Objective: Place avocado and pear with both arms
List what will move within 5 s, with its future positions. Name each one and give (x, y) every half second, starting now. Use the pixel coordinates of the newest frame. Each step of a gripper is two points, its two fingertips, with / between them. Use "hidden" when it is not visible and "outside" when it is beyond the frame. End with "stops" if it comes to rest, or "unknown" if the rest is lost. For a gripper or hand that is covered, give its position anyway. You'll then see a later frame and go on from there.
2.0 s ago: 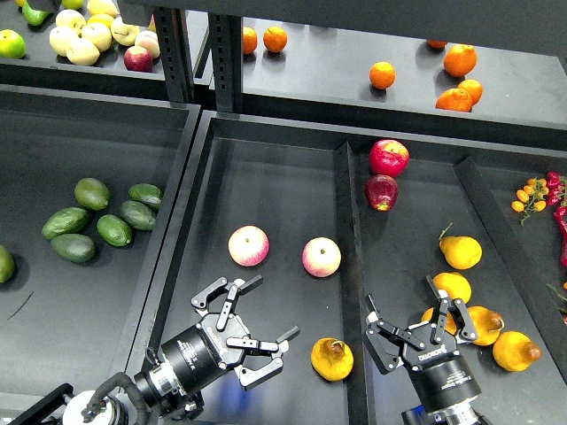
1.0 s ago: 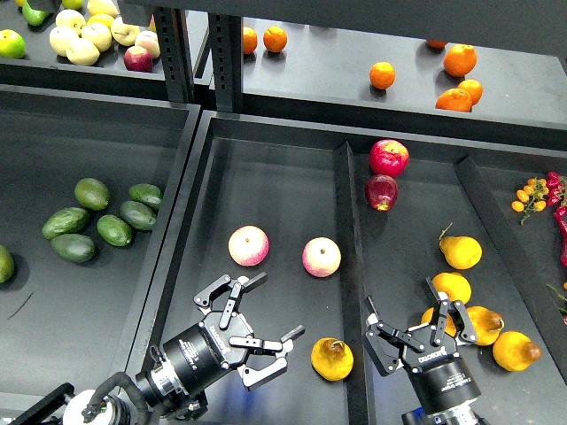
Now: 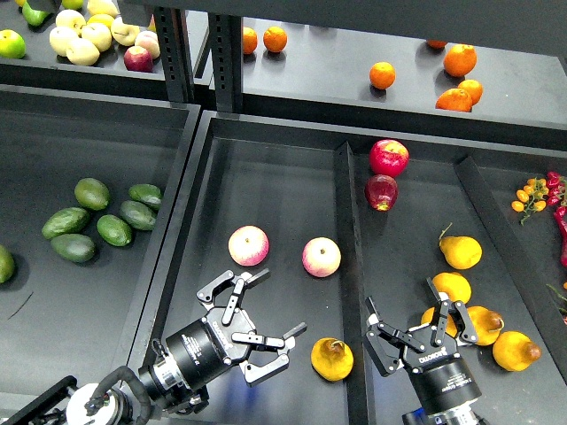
robot's left gripper: (273, 285)/(305, 334) (285, 291)/(313, 345) (289, 313)/(280, 370) (248, 291)/(211, 324) (254, 310)/(209, 319) (249, 322)/(203, 321) (248, 317)/(203, 315) (223, 321)/(178, 321) (223, 334)/(178, 335) (234, 345)/(190, 347) (235, 353)/(203, 356)
robot's right gripper: (420, 286)/(370, 300) (420, 281)/(370, 295) (446, 246)/(396, 257) (456, 223)/(406, 233) (449, 187)/(400, 197) (454, 164)/(404, 174) (456, 163)/(405, 174) (455, 171)/(404, 181) (455, 174)/(404, 184) (455, 175)/(404, 185) (453, 178)/(402, 189)

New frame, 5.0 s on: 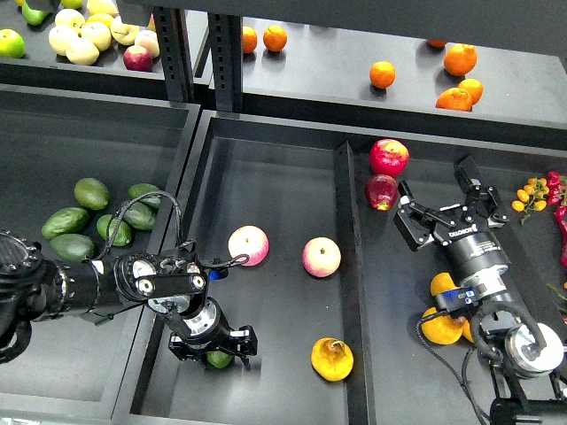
green avocado: (219, 347) (222, 342) (222, 300) (177, 224) (120, 206) (98, 236) (101, 261) (104, 269) (125, 266) stops
robot's left gripper: (235, 353)/(203, 356) (229, 349)/(220, 351) (234, 295)/(226, 298) (164, 208)/(156, 214) (114, 212)/(106, 220) (107, 246)/(97, 256) (109, 255)/(91, 272) (114, 265)/(92, 286) (120, 248)/(87, 281) (149, 183)/(131, 225) (183, 136)/(196, 185)
robot's right gripper: (453, 178)/(402, 189) (451, 181)/(401, 192) (450, 184)/(400, 195) (477, 170)/(423, 178) (516, 160)/(460, 164) (515, 160)/(459, 164) (515, 161)/(459, 165) (513, 164)/(457, 168) (510, 164)/(455, 169) (505, 171)/(450, 176) (492, 198)/(438, 204)

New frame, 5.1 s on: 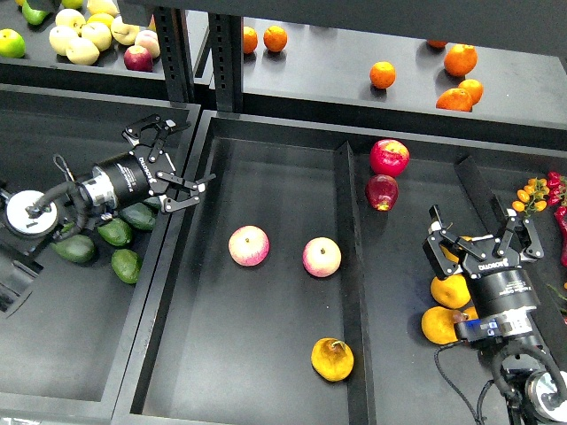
yellow pear: (332, 359) (332, 359) (332, 359) (332, 359) (332, 359) (332, 359) (329, 357) (326, 356) (324, 357) (323, 358) (336, 343)
robot's left gripper: (189, 135)/(209, 182) (206, 184)/(241, 220) (185, 215)/(221, 248) (177, 225)/(214, 256) (190, 222)/(228, 256) (200, 230)/(237, 266) (201, 231)/(238, 267) (202, 236)/(238, 273) stops
robot's right gripper: (488, 203)/(435, 210) (468, 240)/(419, 263) (427, 286)/(408, 334) (421, 288)/(417, 337) (374, 300)/(376, 348) (344, 313)/(348, 357) (335, 320)/(337, 359) (330, 326)/(331, 360) (327, 335)/(327, 359) (322, 343)/(322, 352) (323, 302)/(322, 310)

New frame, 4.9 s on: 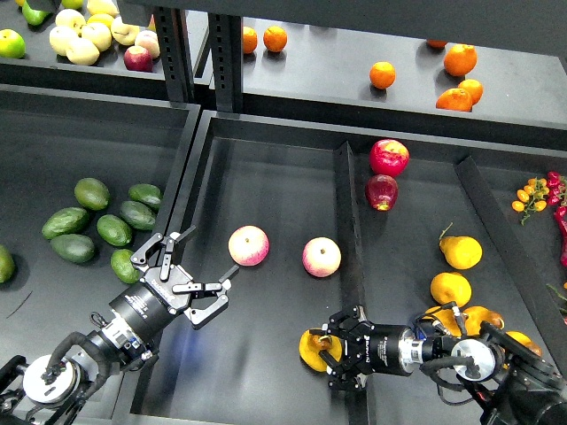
yellow pear: (320, 350) (397, 315) (420, 346) (421, 347) (456, 380) (463, 387) stops
robot's left gripper: (202, 238)/(238, 275) (203, 241)/(240, 278) (203, 242)/(240, 279) (203, 242)/(239, 279) (203, 242)/(239, 279) (203, 243)/(239, 280) (203, 243)/(239, 280) (206, 244)/(242, 282) (212, 256)/(247, 294) (219, 276)/(252, 315) (217, 280)/(249, 317)
robot's right gripper: (314, 317)/(313, 326) (398, 302)/(398, 310) (442, 356)/(441, 365) (457, 368)/(456, 379) (462, 361)/(459, 385) (471, 355)/(468, 391) (549, 326)/(549, 379) (523, 203)/(504, 253) (440, 208)/(402, 243) (414, 255)/(370, 277) (418, 296)/(374, 314)

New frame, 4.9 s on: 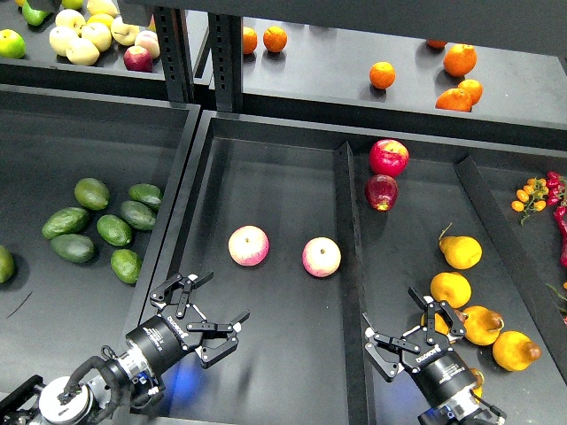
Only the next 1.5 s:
robot's left gripper: (216, 283)/(248, 320) (237, 230)/(269, 270) (232, 186)/(270, 223) (204, 199)/(246, 230)
robot's right gripper: (410, 294)/(367, 315) (432, 254)/(384, 272) (457, 214)/(406, 227) (449, 237)/(400, 249)

